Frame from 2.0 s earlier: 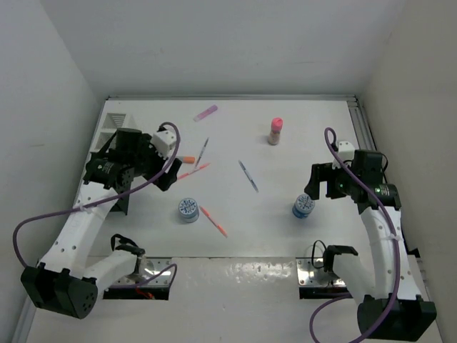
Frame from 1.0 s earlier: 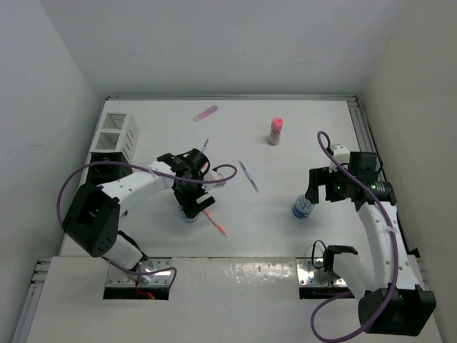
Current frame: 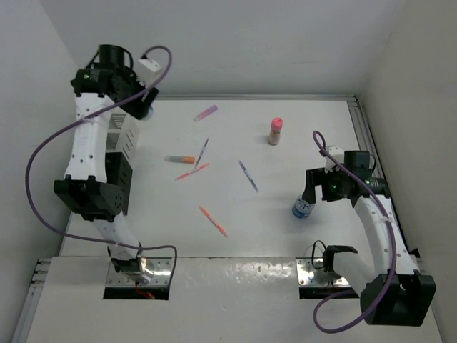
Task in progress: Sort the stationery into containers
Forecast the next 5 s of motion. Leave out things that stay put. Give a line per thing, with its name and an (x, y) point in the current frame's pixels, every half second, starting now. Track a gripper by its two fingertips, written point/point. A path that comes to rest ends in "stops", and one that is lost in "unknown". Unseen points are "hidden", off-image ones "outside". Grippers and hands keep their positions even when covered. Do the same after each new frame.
blue jar with patterned lid: (144, 111) (97, 111) (107, 109) (112, 122) (115, 125) (115, 125) (115, 125) (115, 125) (115, 125) (115, 125) hidden
blue jar with patterned lid: (303, 207) (303, 207) (303, 207) (303, 207) (303, 207) (303, 206) (306, 204) (307, 203) (306, 205) (285, 211) (260, 220)
robot's left gripper: (129, 103)/(145, 115) (86, 107)/(104, 113) (95, 108)/(112, 114) (103, 116)/(118, 122) (82, 80)/(109, 87) (108, 85)/(135, 97) (116, 100)/(142, 112) (115, 101)/(141, 113) (114, 101)/(141, 113) (120, 103)/(146, 115) (159, 119)/(177, 136)
robot's right gripper: (303, 196)/(325, 192) (301, 195)/(323, 192) (301, 196)/(322, 192) (301, 196)/(322, 193) (304, 197)/(326, 194) (301, 198)/(323, 194) (293, 205)/(314, 198) (297, 203)/(314, 198) (301, 199)/(315, 201) (283, 202)/(290, 204) (254, 207)/(266, 207)

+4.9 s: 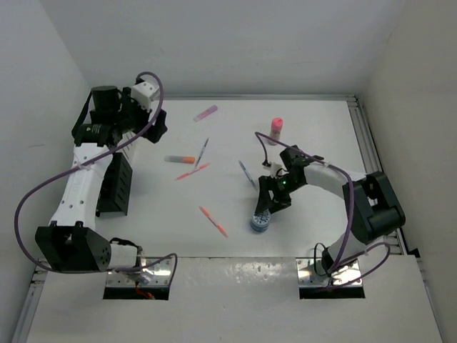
blue jar with patterned lid: (260, 220) (260, 220) (260, 220) (260, 220) (260, 217) (223, 158) (124, 112) (107, 112) (112, 119) stops
robot's left gripper: (145, 113)/(167, 128) (215, 165)/(221, 188) (253, 195)/(253, 219) (261, 205)/(261, 229) (262, 205)/(262, 222) (229, 161)/(236, 174) (93, 92)/(112, 95) (95, 107)/(112, 108) (100, 114)/(116, 116) (101, 113)/(117, 116) (103, 112)/(120, 115)
robot's right gripper: (257, 212)/(268, 212) (288, 170)/(303, 172) (309, 186)/(325, 192) (311, 187)/(326, 193) (314, 187)/(329, 193) (313, 188)/(328, 194) (308, 190)/(322, 196) (307, 191)/(320, 196) stops

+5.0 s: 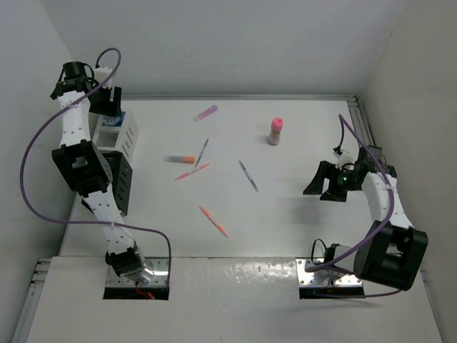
robot's left gripper: (104, 111)/(121, 114) (102, 96)/(122, 101) (95, 128)/(115, 128) (94, 115)/(115, 115) (98, 114)/(118, 114) (100, 117)/(119, 116) (101, 117)/(117, 116) (92, 96)/(109, 97) (100, 107)/(116, 110) (103, 112)/(119, 116) (108, 96)/(114, 98)
robot's right gripper: (304, 192)/(318, 197) (298, 194)/(313, 197) (297, 194)/(312, 196) (297, 195)/(312, 197) stops

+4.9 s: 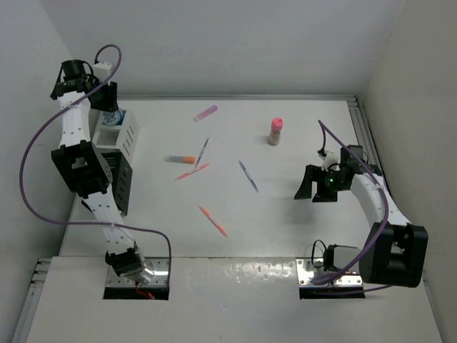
blue jar with patterned lid: (114, 116) (114, 116) (115, 116) (115, 116) (115, 116) (115, 115) (114, 110) (110, 101) (113, 110) (114, 114) (113, 114)
robot's left gripper: (107, 105)/(118, 107) (103, 111)/(122, 114) (99, 116)/(119, 116) (101, 116)/(120, 115) (102, 118)/(121, 117) (104, 116)/(120, 115) (103, 115)/(118, 113) (93, 95)/(110, 96) (103, 106)/(118, 109) stops

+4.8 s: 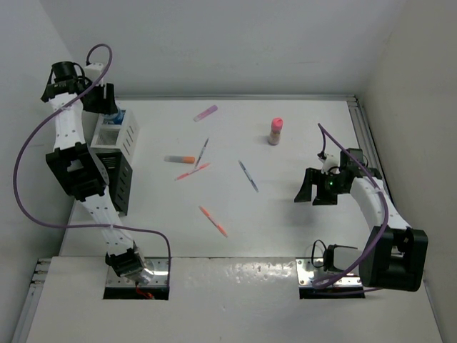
robot's left gripper: (100, 108)/(116, 110) (102, 110)/(117, 112) (102, 110)/(117, 112) (99, 110)/(115, 111) (99, 111)/(115, 114) (97, 108)/(114, 109) (83, 98)/(106, 96) (109, 119)/(131, 122) (119, 125)/(142, 131) (123, 128)/(146, 132) (122, 127)/(145, 131)
robot's right gripper: (295, 200)/(311, 203) (295, 200)/(311, 203) (295, 200)/(311, 203) (295, 200)/(311, 203) (295, 200)/(311, 203) (295, 201)/(311, 204) (295, 201)/(311, 204) (302, 184)/(317, 185) (285, 138)/(303, 136) (267, 132)/(284, 124) (266, 128)/(279, 122)

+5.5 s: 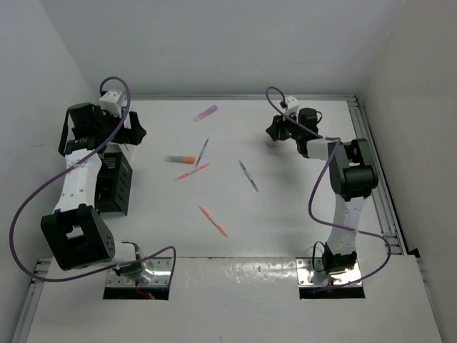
pink-capped clear bottle: (273, 134) (235, 163) (223, 178) (221, 183) (221, 184) (221, 184) (222, 183) (222, 182) (219, 180) (184, 166) (108, 136)
robot's left gripper: (122, 126)/(144, 131) (118, 133)/(139, 139) (113, 137)/(136, 143) (112, 140)/(135, 147) (132, 134)/(152, 145) (192, 161)/(203, 179) (209, 169)/(220, 185) (217, 170)/(226, 185) (222, 173)/(227, 181) (191, 149)/(198, 156) (86, 136)/(99, 138)
robot's right gripper: (268, 129)/(275, 126) (228, 150)/(233, 142) (216, 180)/(221, 173) (211, 185)/(222, 170) (209, 172)/(221, 153) (279, 145)/(296, 140) (303, 148)/(319, 152) (303, 151)/(318, 156) (302, 154)/(316, 160) (295, 158)/(310, 162) (278, 169)/(293, 169)

